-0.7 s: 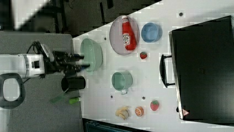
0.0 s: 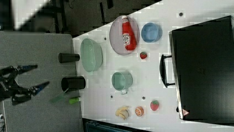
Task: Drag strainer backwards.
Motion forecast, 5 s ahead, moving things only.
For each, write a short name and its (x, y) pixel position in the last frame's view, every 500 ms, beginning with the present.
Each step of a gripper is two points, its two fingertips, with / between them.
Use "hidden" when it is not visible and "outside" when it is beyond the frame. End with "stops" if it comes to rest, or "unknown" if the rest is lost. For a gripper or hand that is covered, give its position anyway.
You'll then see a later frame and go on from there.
green oval strainer: (91, 55) (91, 55) (91, 55) (91, 56) (92, 57) (92, 58) (92, 62) (94, 67) (95, 72) (96, 79) (97, 85)
robot gripper: (37, 66)/(49, 82) (59, 67)/(66, 81) (81, 68)/(82, 80) (88, 66)/(88, 78) (91, 62)/(91, 75) (94, 59)/(94, 72) (95, 63)/(95, 75) (97, 69)/(96, 81) (98, 75)/(97, 87) (99, 81)/(98, 93) (100, 88)/(99, 100)

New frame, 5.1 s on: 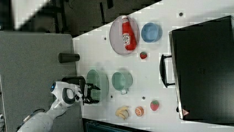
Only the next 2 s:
green oval strainer: (98, 86) (98, 92) (98, 95) stops
robot gripper: (100, 89)/(99, 101) (101, 95)/(100, 107) (94, 91)/(95, 103) (81, 78)/(84, 92) (72, 70)/(77, 84)

